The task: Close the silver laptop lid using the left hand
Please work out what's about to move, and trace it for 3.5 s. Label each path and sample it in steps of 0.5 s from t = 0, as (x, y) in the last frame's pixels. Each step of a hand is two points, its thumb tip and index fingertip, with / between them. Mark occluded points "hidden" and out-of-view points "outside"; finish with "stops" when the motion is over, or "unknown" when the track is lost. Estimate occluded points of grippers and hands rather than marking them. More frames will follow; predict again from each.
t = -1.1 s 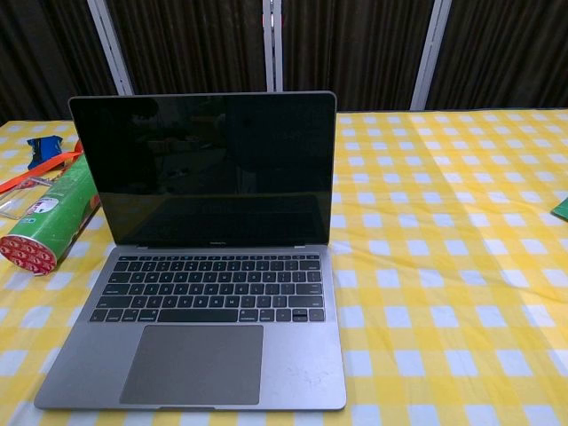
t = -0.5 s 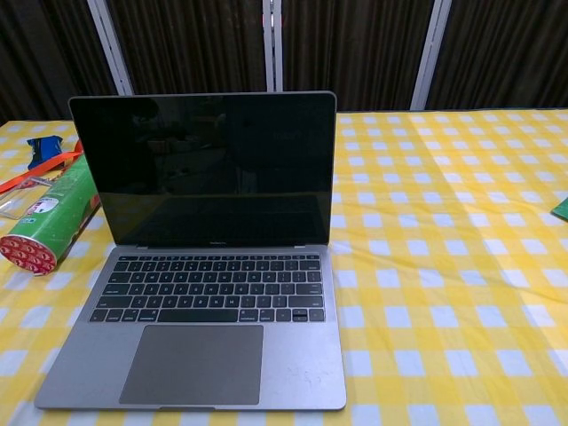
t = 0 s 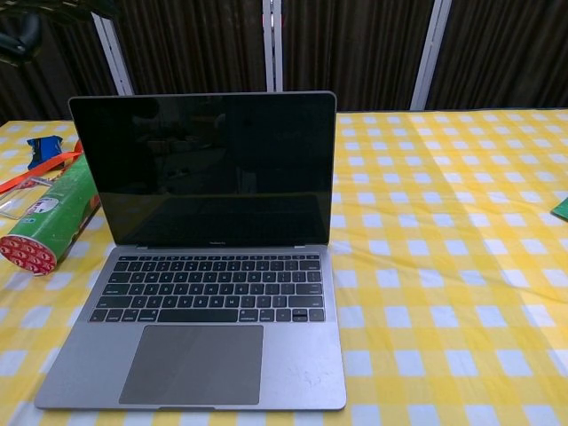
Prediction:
silver laptop: (207, 253) (207, 253) (205, 265) (201, 286) (203, 332) (198, 333) (204, 336) (206, 336)
five-fingered robot hand: (34, 15)/(118, 17) (81, 53)/(150, 73) (71, 81)/(145, 109) (51, 118)/(137, 152) (58, 182)/(142, 221) (92, 257)/(163, 293) (107, 309)/(169, 351) (111, 318)/(169, 361)

